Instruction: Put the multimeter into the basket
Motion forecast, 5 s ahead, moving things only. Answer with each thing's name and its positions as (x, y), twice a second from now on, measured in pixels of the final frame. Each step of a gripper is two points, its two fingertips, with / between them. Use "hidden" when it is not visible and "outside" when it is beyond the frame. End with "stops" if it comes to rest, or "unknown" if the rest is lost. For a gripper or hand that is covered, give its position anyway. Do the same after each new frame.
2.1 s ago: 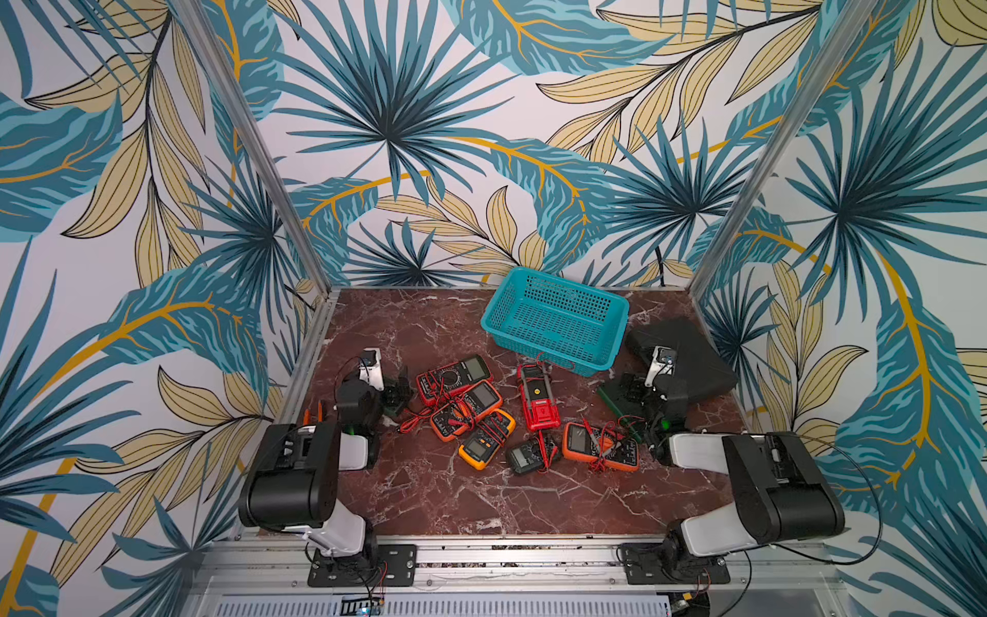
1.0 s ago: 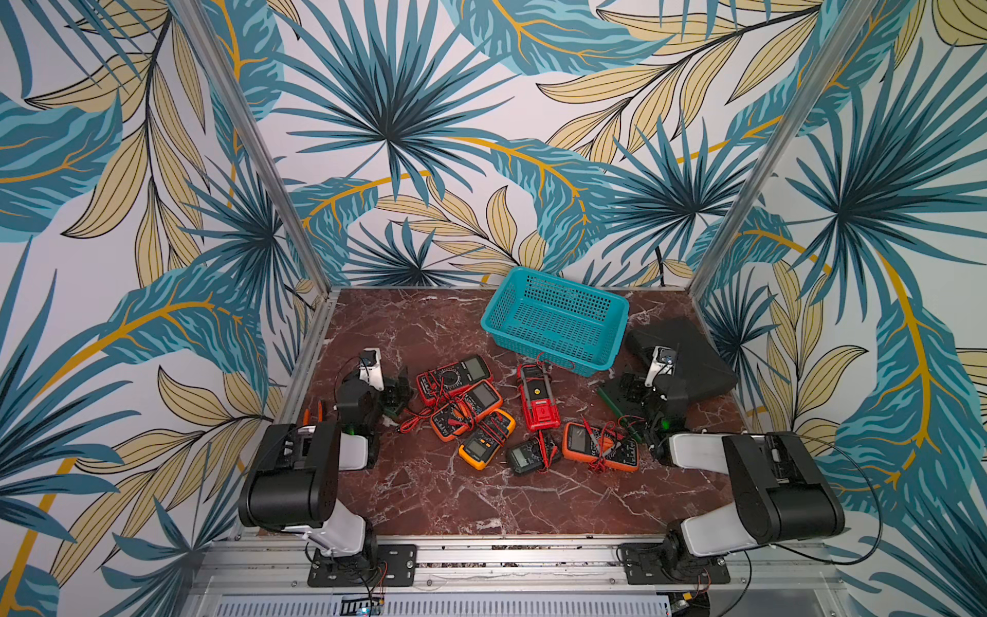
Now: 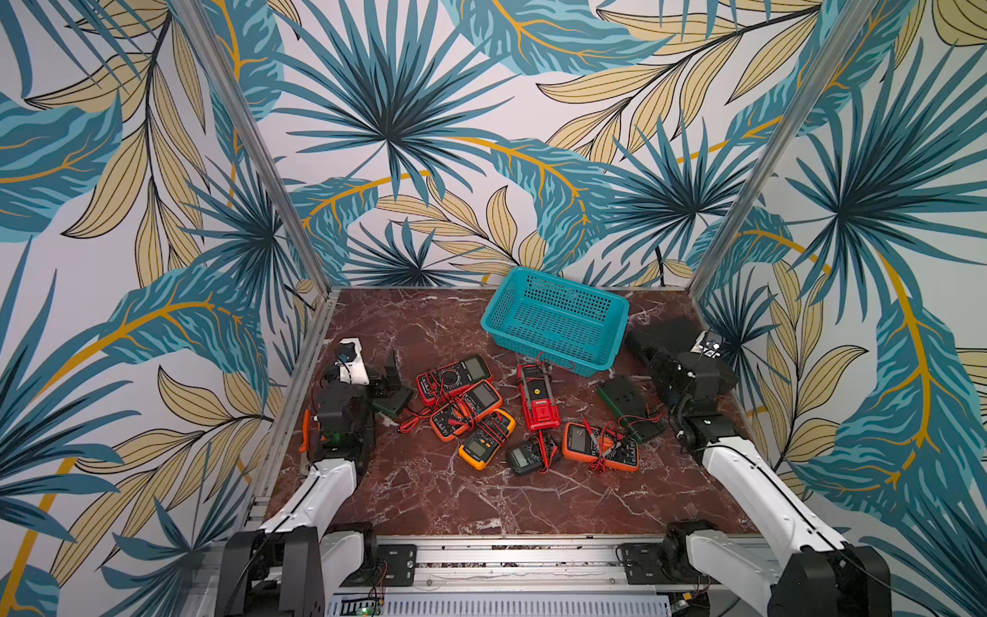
red multimeter: (537, 395) (537, 395) (537, 395) (537, 395) (537, 395) (536, 394) (533, 370) (546, 320) (571, 314) (576, 330) (582, 344)
robot's left gripper: (350, 354)/(392, 352) (360, 360)/(401, 354) (380, 384)/(417, 372) (381, 384)/(416, 371) (379, 383)/(414, 370) (378, 386)/(414, 372) stops
robot's right gripper: (662, 352)/(704, 370) (646, 384)/(688, 402) (556, 388)/(596, 387) (522, 395)/(558, 390) (518, 395)/(553, 389) (522, 397)/(550, 391) (510, 376)/(541, 369) (533, 299)/(566, 299) (561, 303)/(590, 310) (567, 316)/(594, 327) (569, 340)/(595, 351)

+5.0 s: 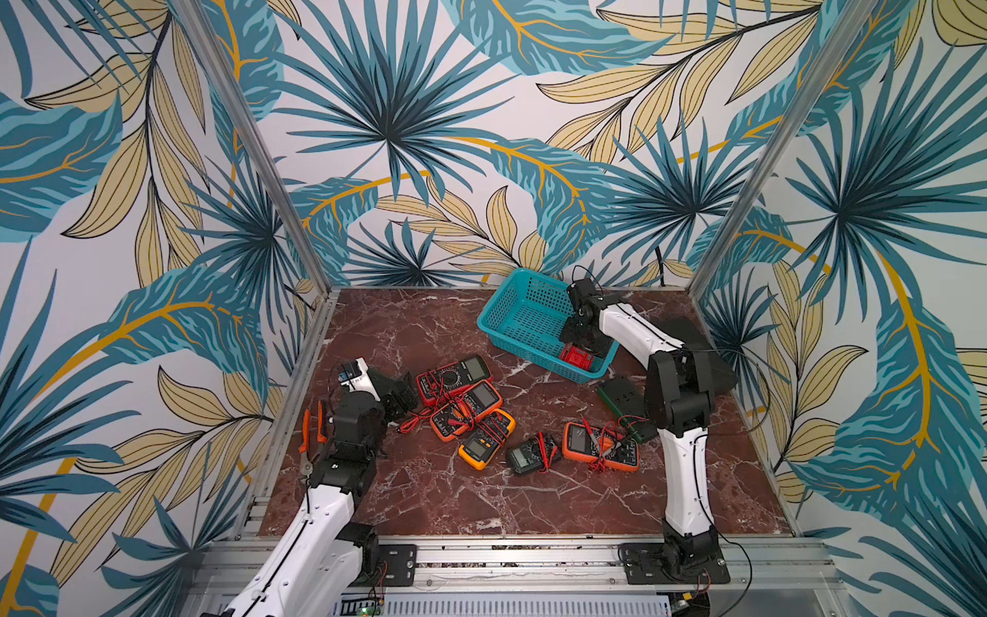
robot's left gripper: (371, 388)/(408, 375) (370, 389)/(407, 375) (371, 391)/(408, 377) (372, 392)/(409, 378) (373, 392)/(410, 378) (374, 392)/(410, 378) (373, 391)/(410, 377) (391, 387)/(429, 380) (466, 377)/(502, 394) (559, 389)/(576, 426) (573, 416)/(575, 456)
robot's right gripper: (569, 340)/(595, 350) (567, 342)/(599, 357) (581, 315)/(610, 325) (568, 305)/(587, 306) (580, 315)/(598, 319) (583, 327)/(606, 334) (576, 318)/(610, 327) (579, 348)/(617, 355) (602, 384)/(642, 395) (641, 387)/(680, 409) (646, 385)/(685, 408)

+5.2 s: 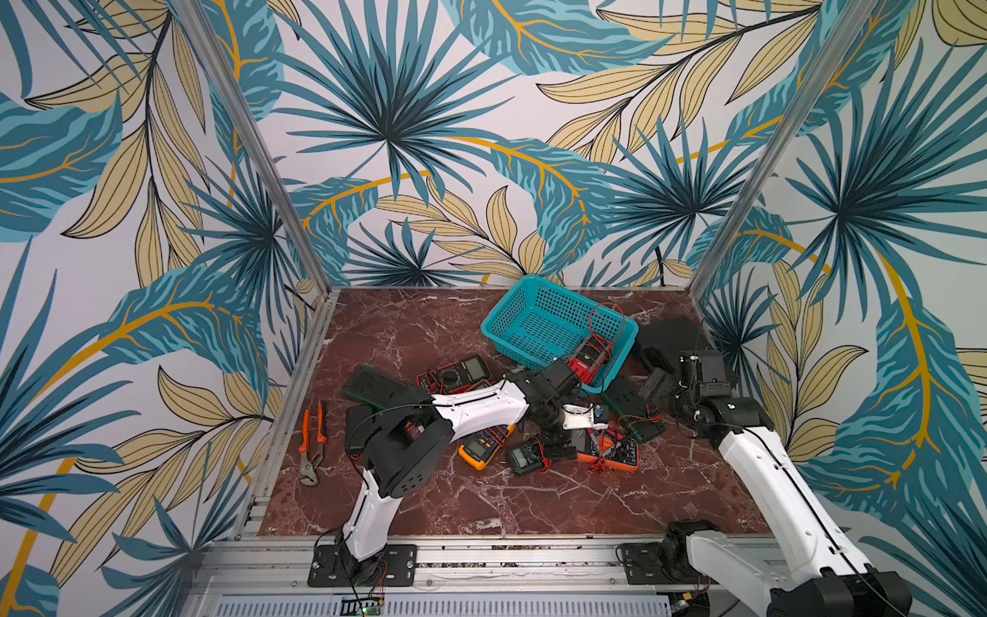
orange multimeter: (600, 446) (601, 447) (601, 447) (598, 446) (596, 421) (577, 368) (544, 317) (548, 331) (550, 339) stops
robot's left gripper: (574, 419)/(575, 459) (578, 424)/(578, 462) (580, 431)/(580, 466) (577, 430)/(580, 464) (574, 407)/(581, 446) (534, 348)/(560, 375) (522, 319)/(552, 334) (531, 330)/(559, 344) (532, 334)/(559, 349) stops
robot's right gripper: (647, 384)/(685, 407) (647, 383)/(686, 406) (646, 380)/(684, 403) (652, 379)/(690, 402) (683, 360)/(726, 387) (684, 354)/(729, 379) (676, 351)/(719, 375) (667, 352)/(709, 374) (665, 351)/(707, 374) (662, 352)/(703, 375) (653, 357)/(694, 378)

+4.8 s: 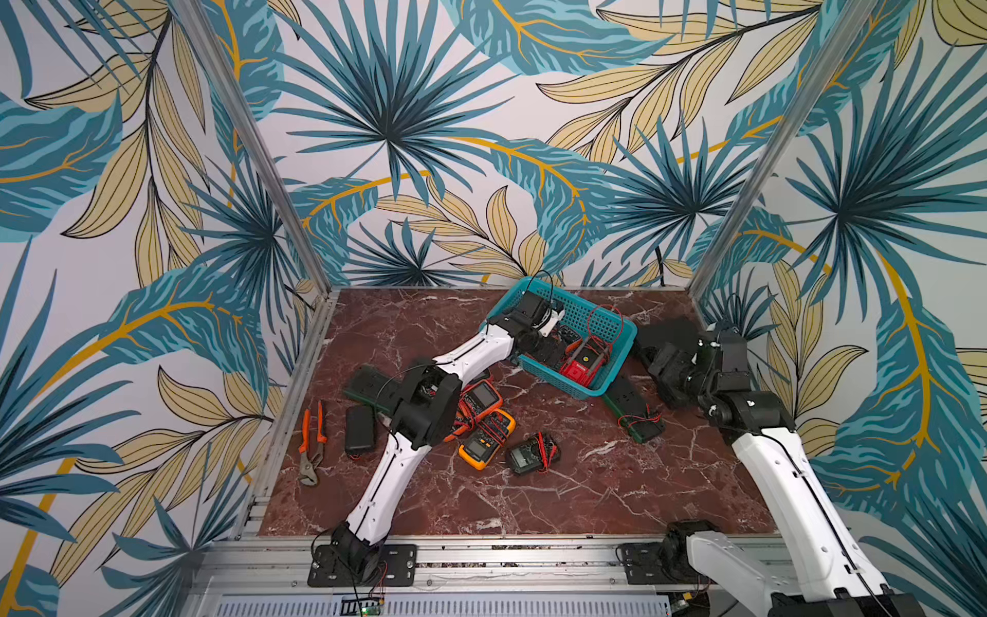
robot's left gripper: (537, 339)/(564, 356) (529, 320)/(561, 334) (507, 313)/(525, 315) (517, 334)/(530, 337) (519, 337)/(534, 340) (511, 310)/(536, 315) (499, 311)/(536, 317) (480, 316)/(519, 320) (475, 317)/(515, 320) (470, 314)/(510, 316) (467, 317)/(507, 318)
robot's right gripper: (658, 354)/(698, 376) (640, 372)/(679, 390) (632, 389)/(668, 405) (624, 392)/(656, 407) (619, 398)/(649, 413) (611, 402)/(640, 418) (613, 405)/(644, 421) (611, 404)/(641, 417) (605, 418)/(641, 434) (598, 422)/(636, 434) (601, 419)/(632, 429)

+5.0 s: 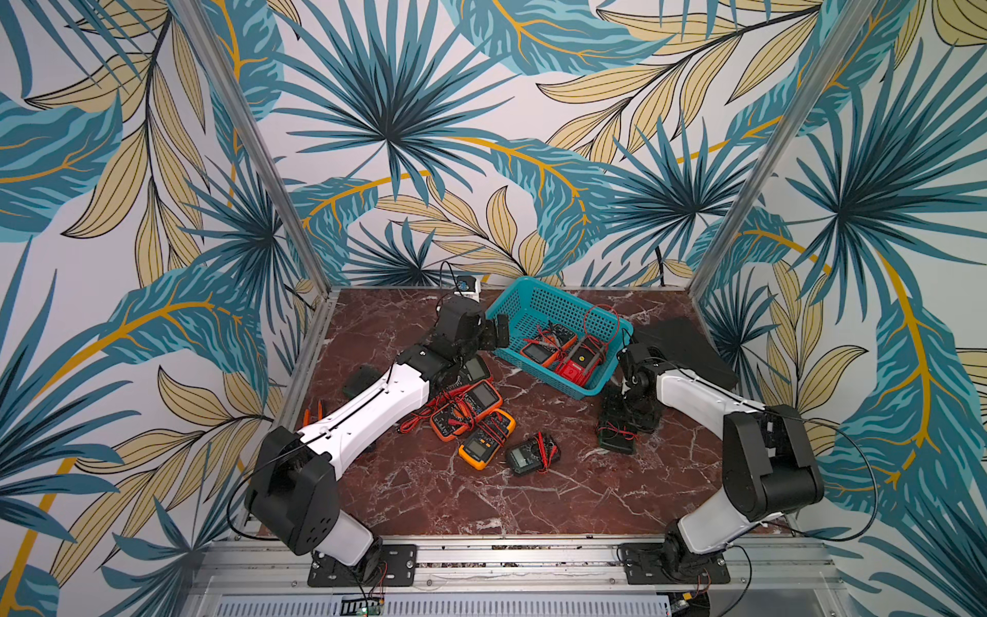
dark green multimeter: (618, 420) (632, 411) (642, 383) (593, 330) (539, 311) (526, 317) (524, 326) stops
robot's left gripper: (467, 317)/(507, 318) (462, 318)/(503, 318) (449, 325)/(489, 321) (439, 340)/(480, 338) (430, 343)/(472, 341) stops
robot's right gripper: (602, 419)/(631, 427) (616, 406)/(648, 418) (635, 376)/(668, 394) (577, 314)/(605, 332) (526, 300)/(550, 317) (512, 301)/(534, 319) (509, 311)/(530, 329) (506, 314)/(529, 333) (505, 316)/(531, 338) (518, 305)/(536, 317) (518, 331)/(527, 336)

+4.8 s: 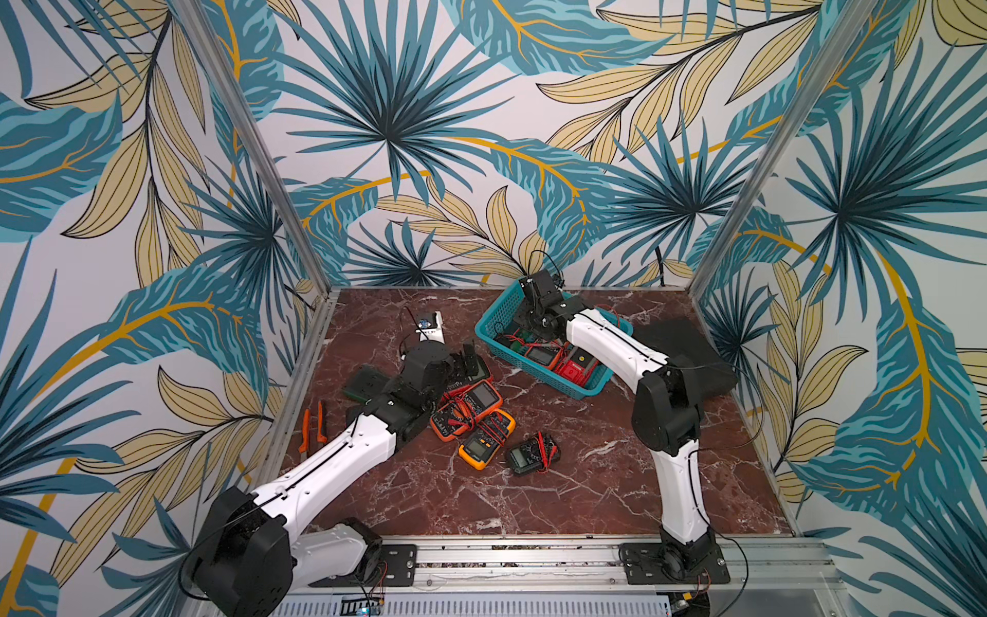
small black multimeter: (534, 453) (534, 453) (534, 453) (534, 453) (534, 453) (534, 453) (533, 453) (533, 451) (532, 449) (531, 411) (519, 321)
robot's left gripper: (430, 344)/(471, 341) (431, 346)/(472, 342) (432, 346)/(473, 343) (433, 348)/(474, 346) (482, 388)/(517, 408) (503, 433)/(530, 464) (513, 435)/(539, 466) (516, 444)/(539, 470) (519, 451)/(537, 473) (519, 413)/(541, 433) (502, 311)/(527, 324)
robot's right gripper: (519, 316)/(531, 323) (517, 337)/(525, 341) (521, 350)/(528, 353) (521, 338)/(535, 343) (547, 340)/(582, 348) (602, 349)/(644, 364) (609, 352)/(651, 367) (610, 354)/(653, 369) (610, 354)/(653, 369) (617, 351)/(660, 367) (623, 350)/(667, 366)

